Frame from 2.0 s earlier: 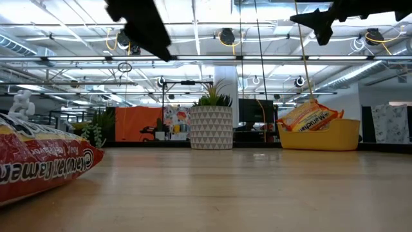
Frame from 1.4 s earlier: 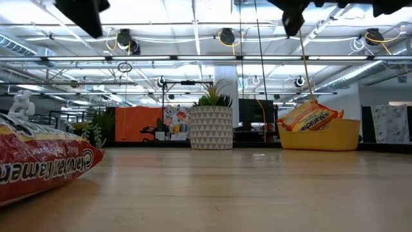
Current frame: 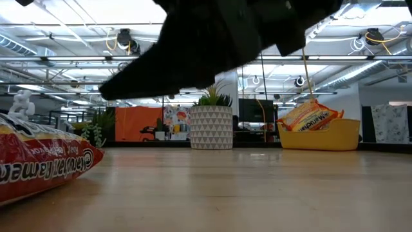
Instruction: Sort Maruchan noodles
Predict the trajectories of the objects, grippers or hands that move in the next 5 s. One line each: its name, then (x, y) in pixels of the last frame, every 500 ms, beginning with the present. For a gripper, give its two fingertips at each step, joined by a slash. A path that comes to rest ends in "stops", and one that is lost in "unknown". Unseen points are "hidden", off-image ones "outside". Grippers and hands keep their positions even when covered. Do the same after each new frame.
red and yellow roast beef ramen packet: (33, 159) (33, 158) (32, 158) (34, 146) (47, 125) (92, 99) (123, 94) (128, 98) (132, 102) (136, 105) (136, 106)
robot's left gripper: (30, 4)/outside (35, 6)/outside (37, 6)/outside (41, 6)/outside (56, 7)/outside (105, 12)/outside (133, 13)/outside (131, 57)/(127, 36) (135, 70)/(132, 52) (144, 88)/(144, 73) (145, 86)/(144, 74)
robot's right gripper: (116, 77)/(119, 85) (113, 148)/(115, 142) (97, 158)/(100, 151) (100, 154)/(100, 154) (119, 71)/(119, 71) (147, 43)/(147, 43) (158, 43)/(158, 43) (165, 54)/(165, 54) (165, 54)/(165, 54) (166, 55)/(166, 55) (167, 59)/(167, 59)

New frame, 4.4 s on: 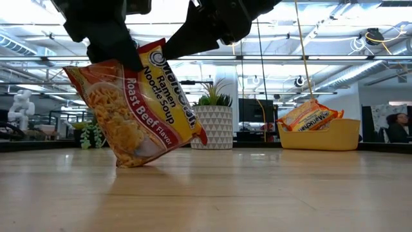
red and yellow roast beef ramen packet: (136, 105) (136, 105) (136, 107) (136, 107) (138, 108) (139, 108) (126, 95) (84, 50) hidden hidden hidden
robot's left gripper: (143, 88)/(142, 73) (144, 87)/(143, 73) (143, 85)/(142, 77) (144, 84)/(144, 78) (147, 106)/(150, 98) (147, 105)/(147, 100) (140, 99)/(139, 94) (71, 39)/(57, 21) outside outside outside
robot's right gripper: (166, 55)/(166, 55) (166, 57)/(166, 57) (168, 61)/(168, 61) (168, 61)/(168, 61) (168, 62)/(168, 62) (169, 64)/(169, 64) (185, 23)/(186, 27) outside outside outside outside

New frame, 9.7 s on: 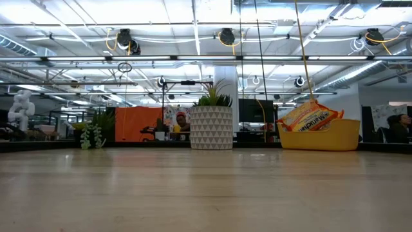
robot's left gripper: outside (104, 3)/outside (93, 11)/(84, 4) (91, 25)/(82, 20) (104, 33)/(97, 29) (111, 50)/(106, 47) (112, 48)/(107, 45) (108, 45)/(103, 41) (92, 41)/(84, 37) (85, 57)/(77, 54) (77, 52)/(68, 48)
robot's right gripper: outside outside outside (328, 11)/(328, 11) (330, 36)/(330, 36) (325, 57)/(325, 57) (337, 30)/(337, 30) (338, 36)/(338, 36) (336, 41)/(336, 41) (336, 42)/(336, 42) (333, 55)/(333, 55)

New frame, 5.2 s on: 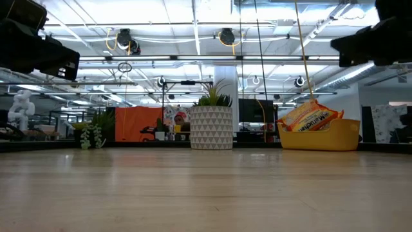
robot's right gripper: (333, 52)/(333, 52) (363, 34)/(363, 34) (349, 46)/(349, 46) (334, 57)/(334, 57) (325, 62)/(325, 62) (323, 64)/(323, 64) (327, 62)/(327, 62) (324, 64)/(324, 64) (331, 60)/(331, 60) (327, 58)/(327, 58) (331, 56)/(331, 56)

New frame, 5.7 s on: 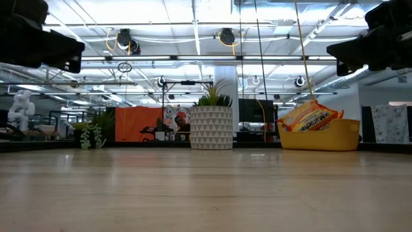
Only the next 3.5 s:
robot's left gripper: (82, 46)/(74, 43) (94, 44)/(87, 41) (101, 56)/(96, 53) (97, 52)/(92, 50) (99, 56)/(95, 54) stops

